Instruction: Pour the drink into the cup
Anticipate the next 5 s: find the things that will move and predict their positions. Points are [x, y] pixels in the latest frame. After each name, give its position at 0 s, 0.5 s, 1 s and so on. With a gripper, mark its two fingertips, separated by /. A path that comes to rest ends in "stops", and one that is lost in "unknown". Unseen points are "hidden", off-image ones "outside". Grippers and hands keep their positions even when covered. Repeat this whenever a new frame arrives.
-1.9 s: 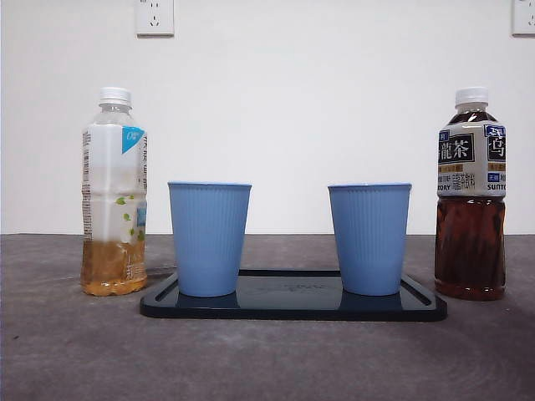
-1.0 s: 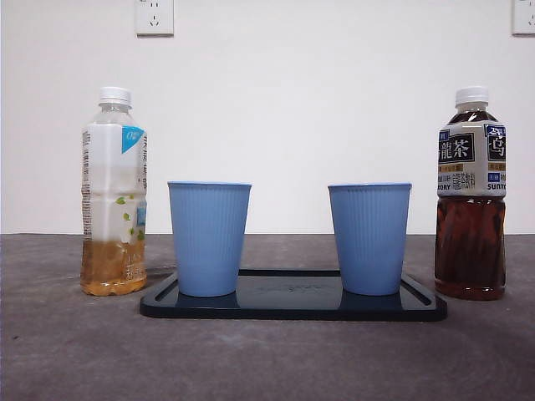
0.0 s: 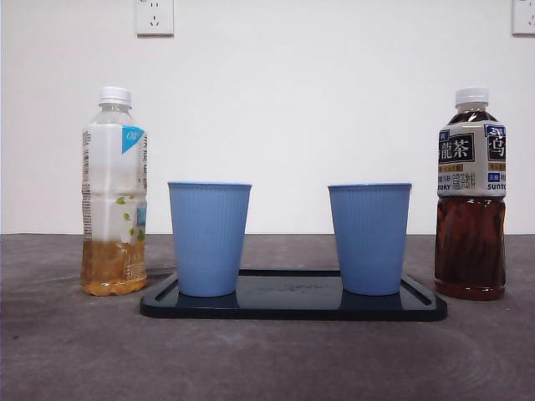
dark oolong tea bottle: [471, 195] [471, 195] [471, 195] [471, 195] [471, 195] [471, 195] [475, 195] [484, 179] [494, 105] [494, 95] [490, 115]
right gripper: outside outside outside [503, 155]/[533, 180] [466, 175]/[523, 197] [440, 192]/[503, 210] [435, 198]/[483, 211] [448, 185]/[482, 193] [480, 128]/[508, 133] [500, 129]/[522, 124] [506, 149]/[526, 137]

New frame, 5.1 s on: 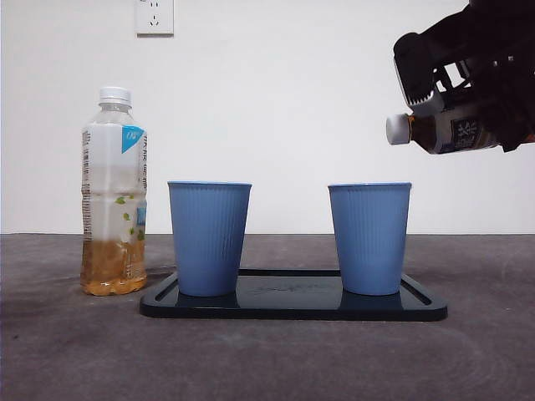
dark oolong tea bottle: [490, 118] [489, 122] [472, 99] [490, 116] [464, 176] [461, 193] [466, 195] stops
left gripper: outside outside outside outside outside outside outside [23, 28]/[0, 71] [78, 111]/[23, 146] [135, 180]/[65, 201] [149, 205]/[85, 218]
right gripper: [507, 150]/[527, 139] [506, 154]/[526, 142] [460, 125]/[489, 127] [453, 131]/[488, 142] [427, 185]/[465, 187] [421, 199]/[462, 202] [421, 198]/[485, 199] [457, 170]/[522, 176] [495, 87]/[533, 109] [529, 32]/[533, 58] outside

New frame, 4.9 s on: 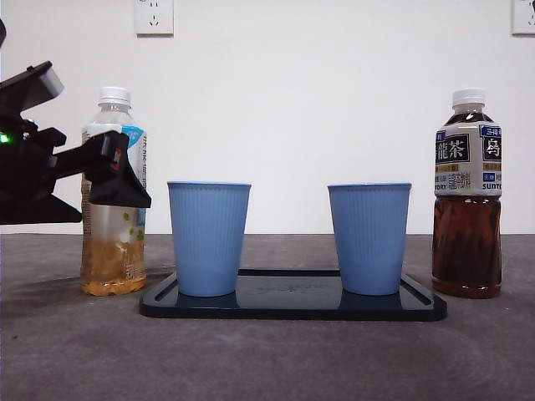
amber tea bottle with white label: [114, 193] [113, 193] [112, 193] [91, 179] [72, 134] [65, 97] [81, 111] [85, 121] [89, 105] [82, 93] [80, 97]
left gripper: [150, 203]/[81, 217] [147, 208]/[94, 219] [142, 210]/[105, 218] [117, 200]/[87, 202] [80, 158]/[53, 156] [45, 128]/[23, 125] [57, 138]/[35, 135] [60, 145]/[38, 141] [80, 132]/[56, 132] [96, 111]/[67, 116] [108, 111]/[77, 121]

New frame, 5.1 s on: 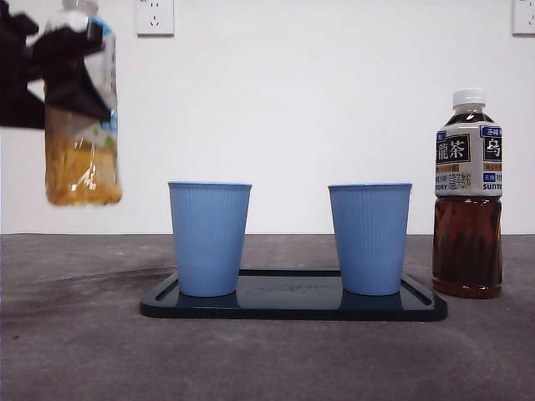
amber tea bottle with white label: [82, 101] [104, 178] [104, 192] stops
left gripper: [110, 117]/[79, 127] [130, 195]/[97, 202] [129, 208]/[96, 215] [136, 227]/[72, 235] [118, 217]/[36, 228] [85, 118]/[14, 157] [61, 2]/[23, 65] [71, 0]/[35, 40] [71, 0]/[35, 40] outside outside

